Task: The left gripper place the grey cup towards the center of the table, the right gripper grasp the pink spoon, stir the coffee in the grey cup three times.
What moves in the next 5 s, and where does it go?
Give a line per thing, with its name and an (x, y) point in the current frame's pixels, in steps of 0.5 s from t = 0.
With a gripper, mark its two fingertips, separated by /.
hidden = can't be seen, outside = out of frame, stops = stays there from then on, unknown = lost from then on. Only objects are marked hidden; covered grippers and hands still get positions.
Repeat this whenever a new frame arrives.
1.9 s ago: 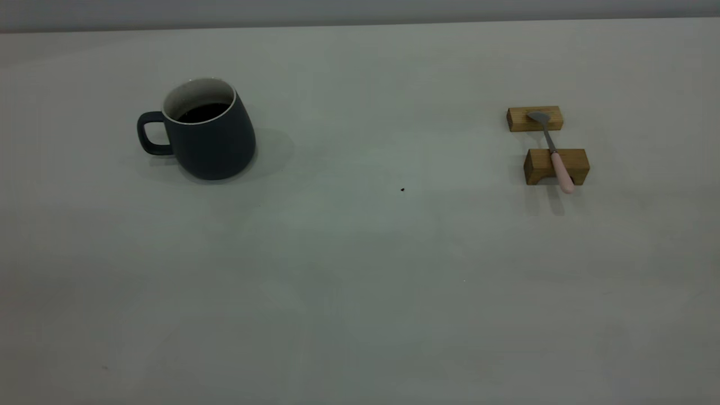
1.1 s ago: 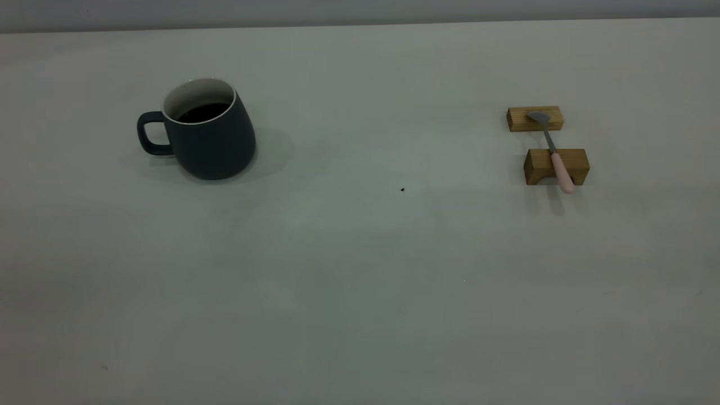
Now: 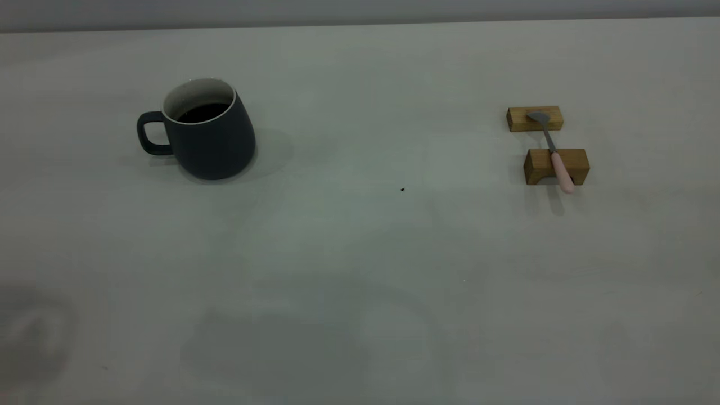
dark grey cup: (202, 129) (202, 129) (202, 129) (234, 134) (276, 138) (360, 135) stops
robot's left gripper: outside outside (96, 63)/(107, 93) (164, 105)/(160, 136) (238, 120)/(233, 152) (327, 108)/(330, 144) (269, 18)/(281, 48) outside outside outside outside

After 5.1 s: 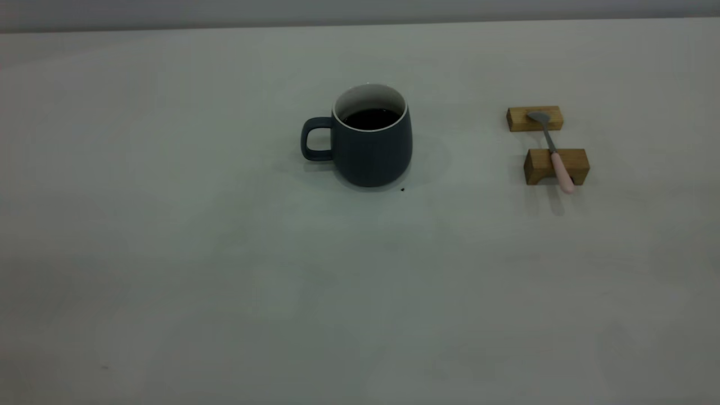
pink-handled spoon: (554, 152) (554, 152) (554, 152) (554, 152) (554, 152) (554, 152) (554, 152) (554, 153) (572, 119) (476, 30) hidden
robot's right gripper: outside outside outside (601, 85)/(652, 90) (551, 126)/(595, 131) (546, 169)/(588, 171) (543, 184)/(584, 186) (548, 192)/(574, 193) (569, 166)/(578, 166) (464, 45)/(472, 53) outside

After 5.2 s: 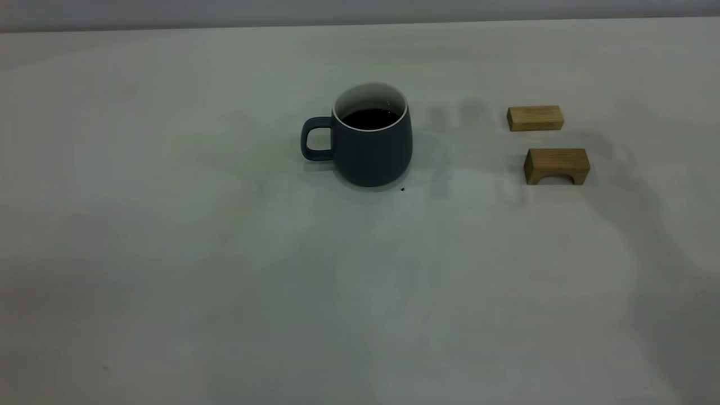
pink-handled spoon: hidden hidden (387, 55) (374, 83) (363, 75) (385, 75) (383, 80) (381, 85) (361, 73) (361, 63) (378, 72)
robot's right gripper: outside outside (354, 2)/(352, 9) (345, 54)/(344, 60) (330, 42)/(328, 49) (358, 46)/(357, 53) (315, 37)/(314, 45) (358, 60)/(359, 67) (322, 38)/(322, 45) (337, 22)/(337, 31) (349, 42)/(350, 49)

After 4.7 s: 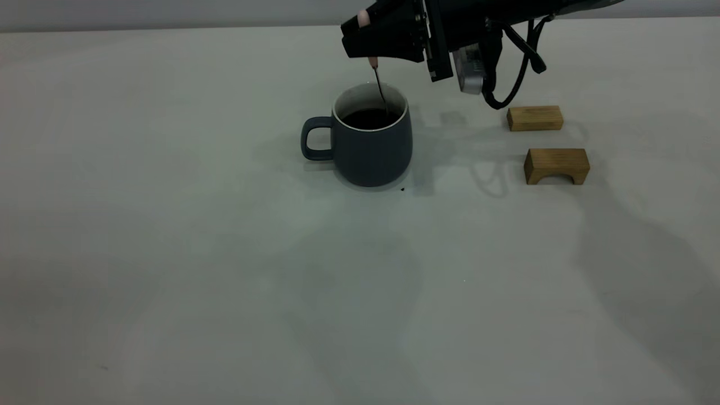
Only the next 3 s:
pink-handled spoon: (376, 66) (379, 77) (372, 97) (365, 117) (361, 127) stops
robot's right gripper: (348, 37)/(349, 44) (351, 50)/(352, 59) (356, 4)/(384, 58) outside outside outside outside

